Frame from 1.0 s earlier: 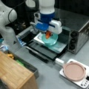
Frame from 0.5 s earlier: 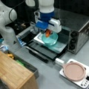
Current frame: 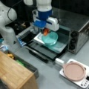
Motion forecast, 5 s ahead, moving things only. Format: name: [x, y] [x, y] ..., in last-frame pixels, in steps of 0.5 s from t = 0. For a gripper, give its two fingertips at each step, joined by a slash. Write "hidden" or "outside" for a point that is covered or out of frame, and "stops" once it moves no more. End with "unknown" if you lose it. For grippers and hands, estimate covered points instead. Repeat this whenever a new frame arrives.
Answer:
orange toy carrot: [46, 32] [46, 32] [47, 32] [47, 32] [46, 40] [45, 40] [47, 41] stops
gripper: [44, 31]/[48, 32] [44, 31]/[47, 33] [45, 31]/[48, 33] [45, 31]/[49, 33] [44, 31]/[51, 34] [44, 30]/[52, 34] [44, 30]/[53, 33] [44, 30]/[53, 32] [40, 28]/[50, 30] [33, 30]/[45, 31] [34, 35]/[47, 33]

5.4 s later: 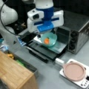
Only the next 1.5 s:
gripper: [40, 37]/[53, 34] [42, 39]/[53, 34] [42, 41]/[51, 35] [43, 43]/[51, 36]

